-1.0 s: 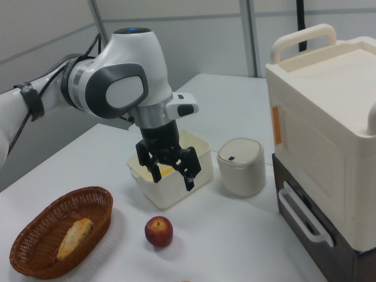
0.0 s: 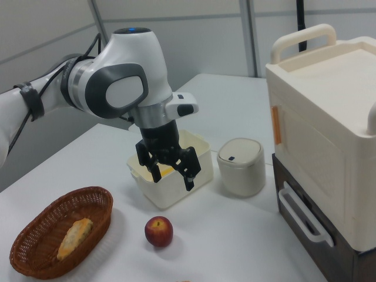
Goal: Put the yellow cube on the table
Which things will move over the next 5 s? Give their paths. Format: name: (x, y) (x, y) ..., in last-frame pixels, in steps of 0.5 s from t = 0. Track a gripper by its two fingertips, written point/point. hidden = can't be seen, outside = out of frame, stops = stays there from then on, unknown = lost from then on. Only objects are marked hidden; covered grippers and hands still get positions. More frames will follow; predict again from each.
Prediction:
gripper: (190, 189)/(160, 181) (190, 188)/(160, 181) (190, 189)/(160, 181) (189, 202)/(159, 195) (186, 217)/(155, 209) (208, 225)/(175, 216) (240, 273)/(200, 259) outside outside outside (233, 261)/(212, 256)

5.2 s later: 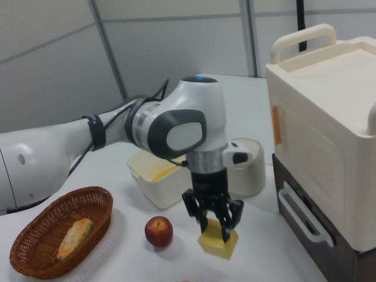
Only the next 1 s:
yellow cube: (218, 239) (220, 231) (223, 224)
gripper: (226, 239)/(207, 233) (224, 216)/(194, 207) (200, 184)/(171, 177)

